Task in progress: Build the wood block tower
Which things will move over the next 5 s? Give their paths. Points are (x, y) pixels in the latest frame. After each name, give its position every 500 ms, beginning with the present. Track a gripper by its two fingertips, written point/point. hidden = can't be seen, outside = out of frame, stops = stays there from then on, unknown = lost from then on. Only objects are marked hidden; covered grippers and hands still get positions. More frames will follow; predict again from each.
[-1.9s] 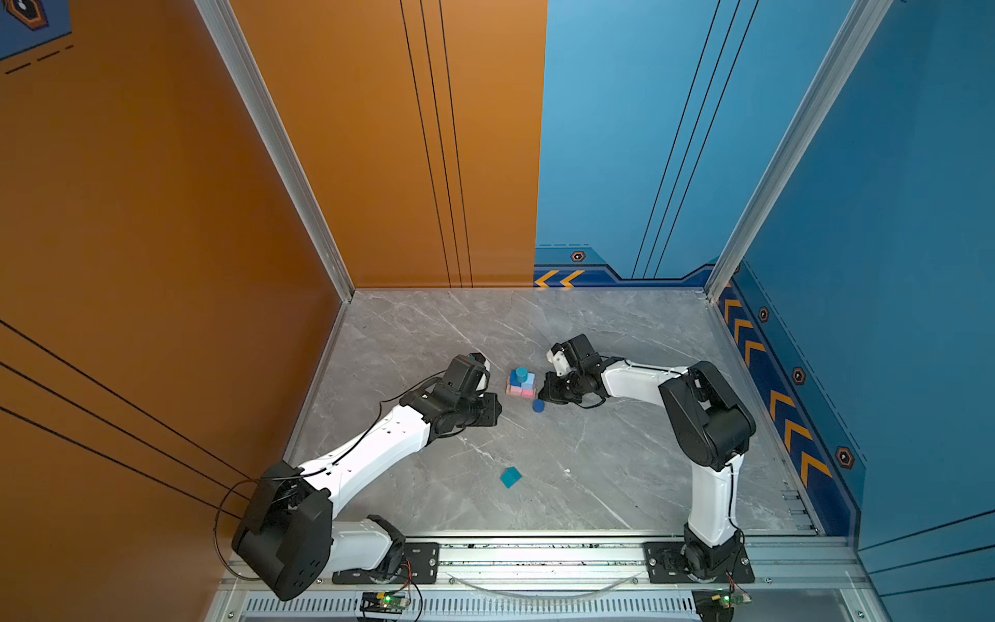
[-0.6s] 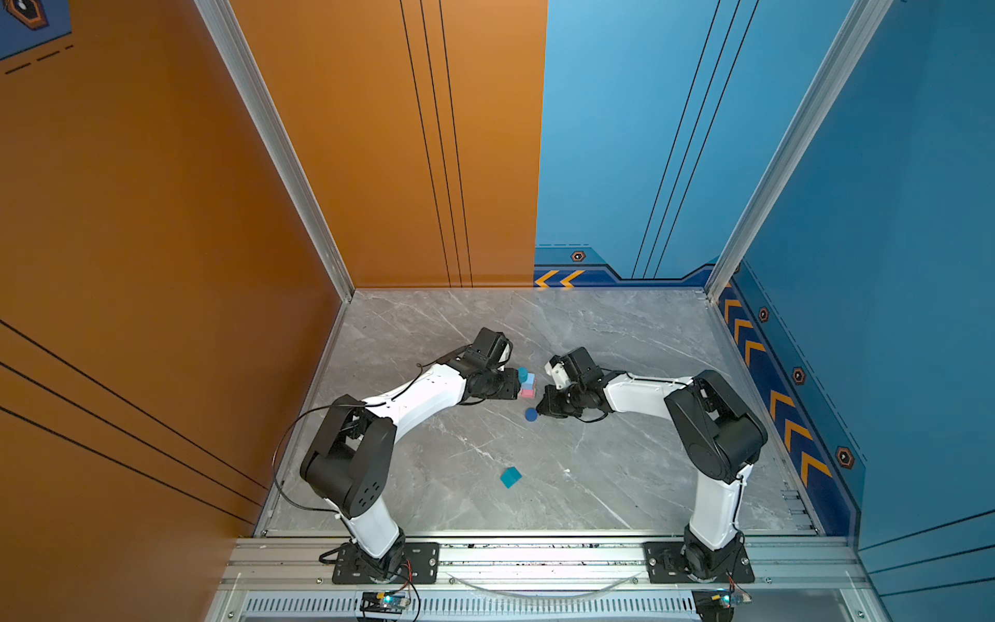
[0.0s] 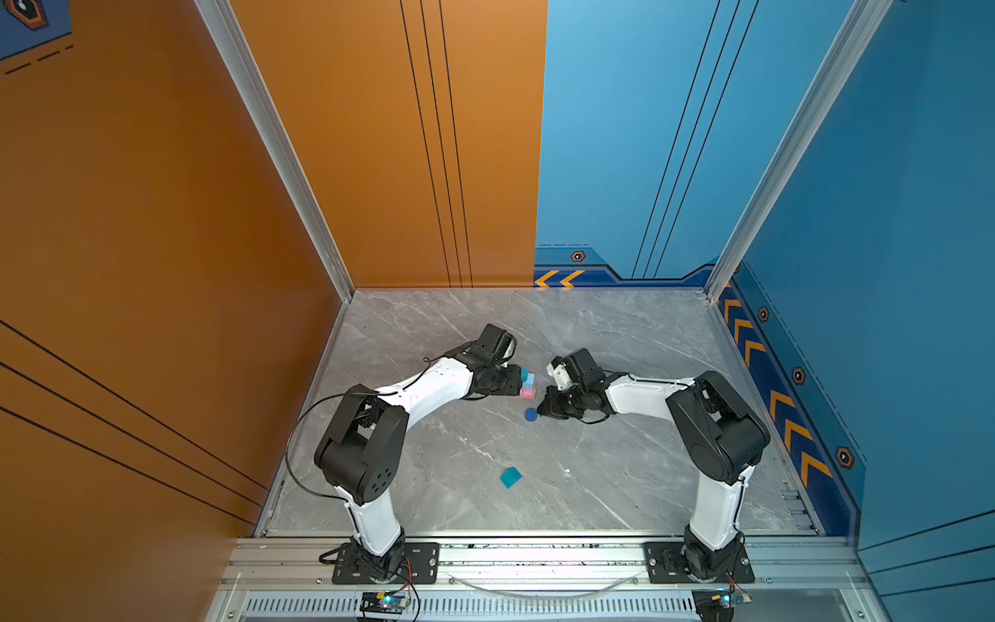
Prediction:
robot's left gripper: (503, 385)/(521, 385) (503, 383)/(521, 383) (502, 384)/(520, 384) (501, 384)/(519, 384) (504, 387)/(523, 389) (512, 419)/(532, 421) (522, 424)/(542, 425) (525, 420)/(545, 419) (521, 420)/(539, 419) stops
robot's right gripper: (539, 411)/(539, 411) (539, 411)/(540, 411) (540, 411)/(540, 411) (540, 411)/(540, 411) (548, 415)/(549, 415) (573, 408)/(573, 408) (593, 405)/(594, 405) (601, 404)/(601, 404) stops

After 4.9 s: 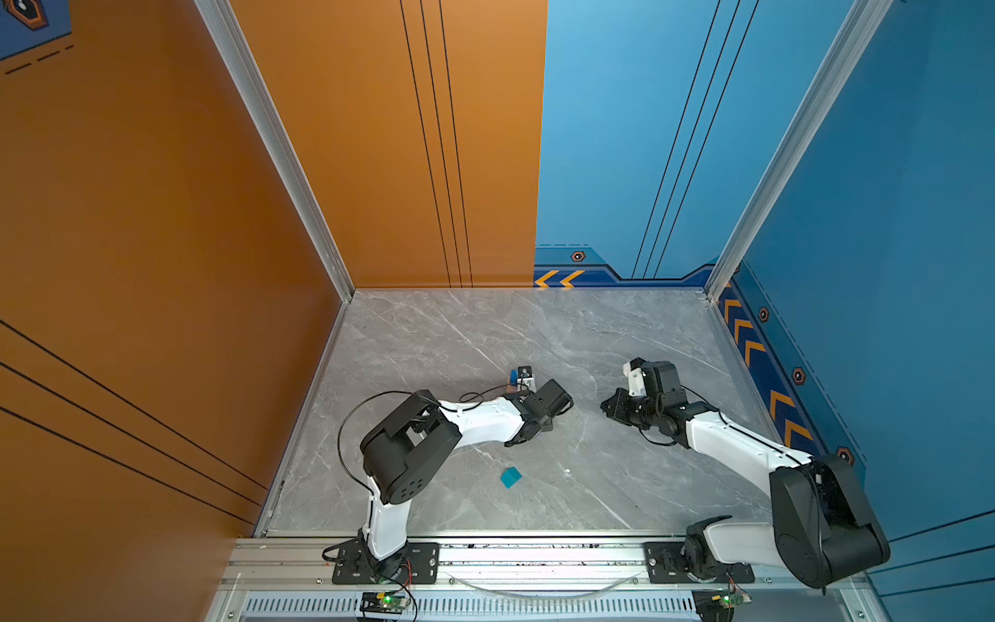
robot's left gripper: (525, 414)/(535, 413) (527, 420)/(537, 420) (524, 406)/(535, 407) (507, 376)/(518, 377) (516, 367)/(527, 370) stops

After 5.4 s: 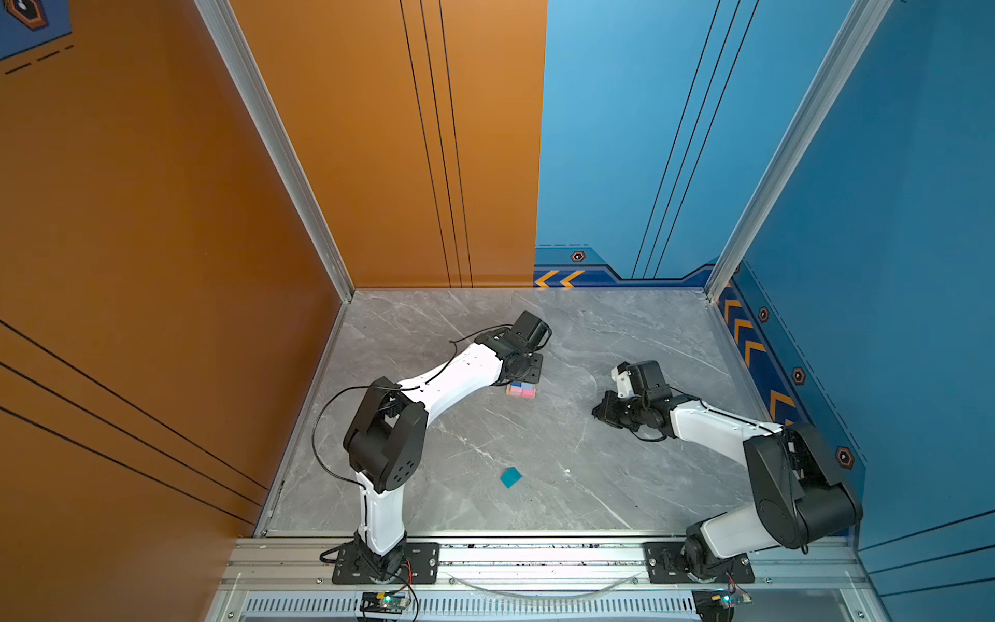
teal block: (510, 476) (510, 476) (510, 476) hidden hidden hidden hidden (510, 463) (516, 460) (519, 456) hidden
robot's left gripper: (517, 368)/(533, 370) (513, 364)/(535, 367) (494, 366)/(517, 369) (484, 447)/(505, 454) (496, 477)/(518, 486) (493, 483)/(513, 491) (486, 475)/(505, 480) (475, 466)/(495, 469) (484, 459)/(504, 462) (490, 453)/(510, 457) (505, 432)/(526, 449)

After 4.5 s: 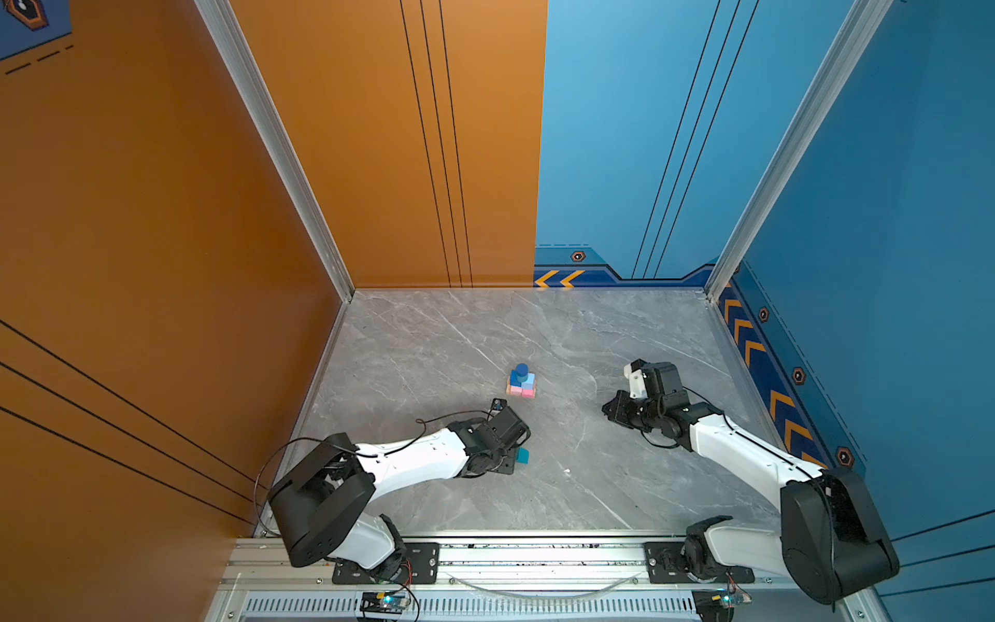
robot's left gripper: (490, 453)/(510, 457) (505, 432)/(526, 449) (509, 434)/(520, 463) (521, 433)/(529, 461) (529, 447)/(535, 475) (529, 446)/(535, 474) (530, 447)/(537, 473) (518, 450)/(525, 475) (516, 453)/(522, 473) (515, 451)/(521, 467) (518, 448)/(523, 462)

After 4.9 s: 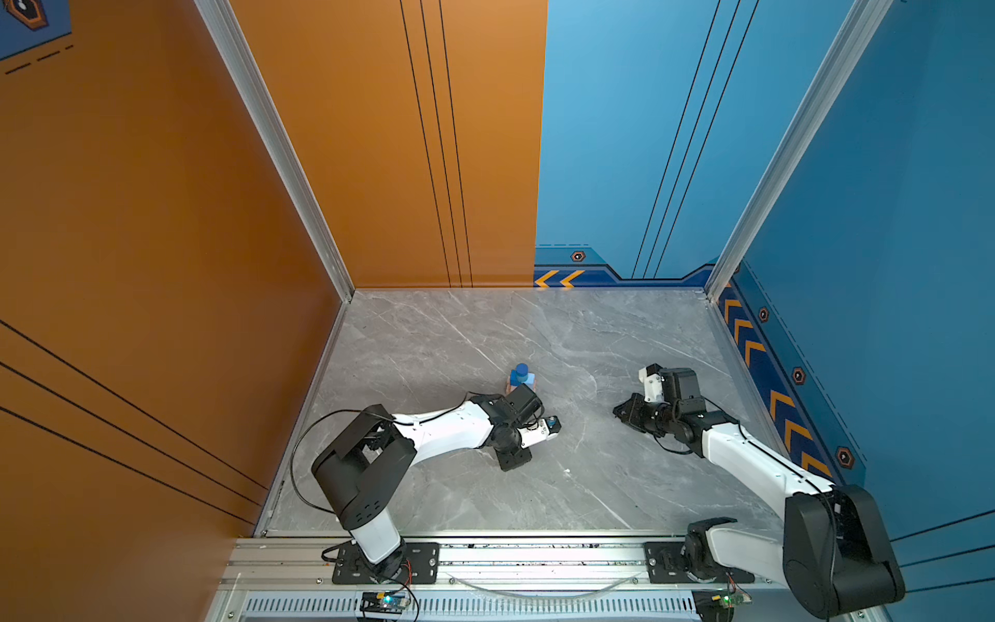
robot's left gripper: (518, 449)/(522, 462) (516, 445)/(522, 462) (515, 448)/(519, 459) (516, 445)/(520, 455) (530, 388)/(535, 399) (519, 368)/(523, 378) (521, 365)/(524, 374) stops

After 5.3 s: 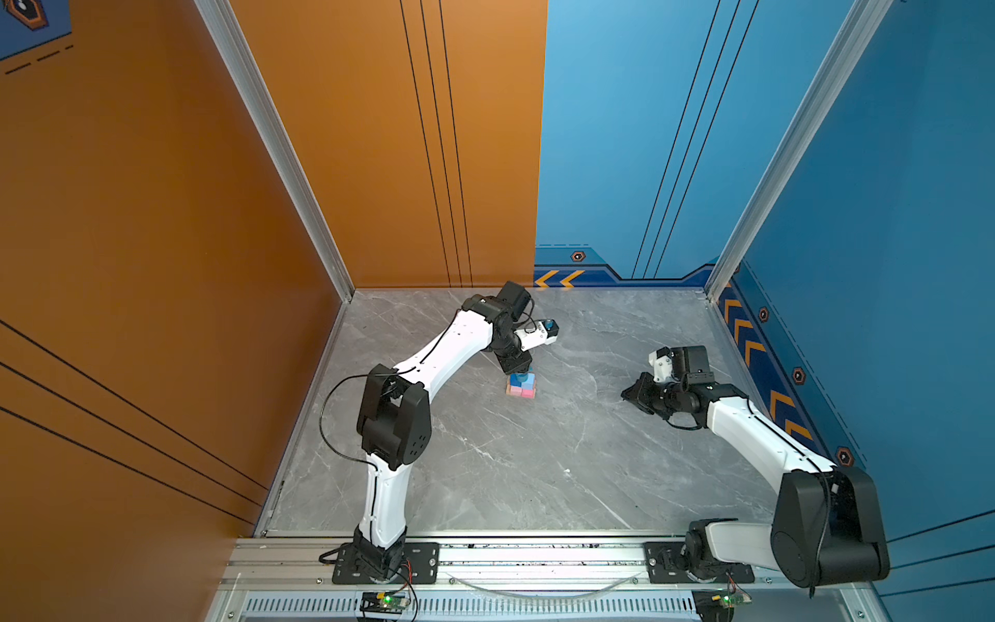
robot's left gripper: (521, 361)/(525, 370) (521, 360)/(525, 369) (521, 360)/(525, 369) (519, 358)/(526, 371) (520, 347)/(532, 368) (510, 323)/(528, 350) (431, 320)/(471, 338) (374, 381)/(415, 376) (374, 387)/(413, 381) (389, 378)/(426, 376) (395, 376)/(431, 376)
robot's right gripper: (622, 395)/(623, 395) (622, 395)/(623, 396) (622, 395)/(623, 396) (622, 395)/(623, 396) (622, 395)/(623, 396) (622, 383)/(638, 395) (640, 362)/(669, 381) (668, 366)/(706, 382) (659, 382)/(698, 390) (649, 383)/(687, 388) (639, 378)/(675, 379)

